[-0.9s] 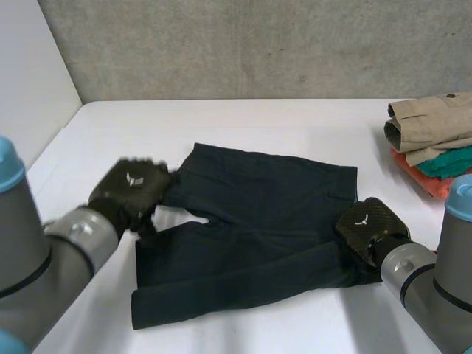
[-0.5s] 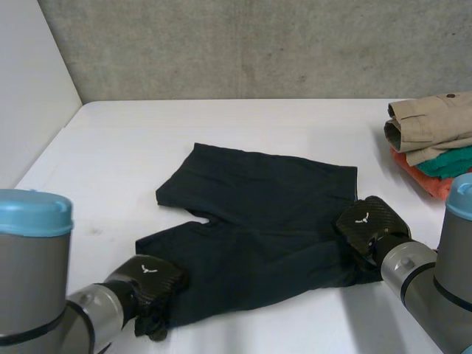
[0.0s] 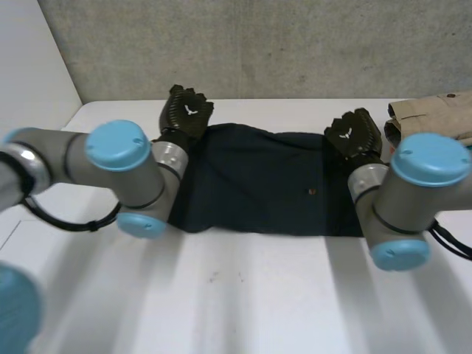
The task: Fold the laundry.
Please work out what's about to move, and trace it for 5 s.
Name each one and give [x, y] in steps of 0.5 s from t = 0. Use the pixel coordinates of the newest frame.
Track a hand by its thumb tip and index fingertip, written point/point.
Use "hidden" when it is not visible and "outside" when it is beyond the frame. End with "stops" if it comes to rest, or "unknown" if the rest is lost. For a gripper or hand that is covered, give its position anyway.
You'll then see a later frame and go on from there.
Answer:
dark navy shorts: [268, 181] [271, 181] [281, 182] [287, 184] [278, 185] [262, 192] [262, 197] [261, 197] [258, 195] stops
left robot hand: [201, 133]/[209, 109] [198, 137]/[217, 74] [191, 172]/[210, 105] [178, 190]/[194, 118] [186, 182]/[203, 106] [240, 171]/[266, 99] [236, 207]/[252, 155] [242, 202]/[271, 140] [251, 188]/[299, 107] [255, 182]/[315, 89] [252, 186]/[310, 96]
right robot hand: [333, 153]/[327, 133] [345, 153]/[335, 105] [369, 181]/[361, 148] [349, 180]/[340, 156] [283, 170]/[272, 136] [313, 168]/[302, 107] [299, 194]/[285, 160] [288, 205]/[274, 171] [277, 213]/[264, 170] [268, 213]/[258, 168] [270, 216]/[260, 177]

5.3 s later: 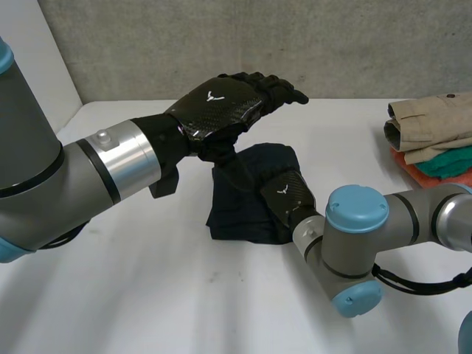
dark navy shorts: [257, 194] [265, 191] [274, 188] [282, 184] [282, 183] [286, 164] [387, 52] [451, 100] [464, 112] [463, 109] [468, 105]
folded khaki shorts: [434, 125] [434, 125] [434, 125] [434, 125] [434, 125] [434, 125] [434, 125] [434, 131] [439, 130] [439, 131] [444, 128]
left robot hand: [250, 187]/[306, 100] [244, 190]/[299, 103] [237, 192]/[291, 106] [231, 195]/[284, 109] [229, 194]/[282, 109] [225, 196]/[277, 111] [223, 188]/[277, 97] [224, 201]/[278, 112] [225, 197]/[280, 106] [224, 197]/[280, 104] [222, 191]/[279, 94]
right robot hand: [271, 220]/[262, 184] [283, 221]/[271, 181] [296, 223]/[280, 178] [308, 225]/[289, 176] [299, 208]/[285, 170] [296, 176]/[285, 145] [395, 53]/[382, 19] outside outside outside outside

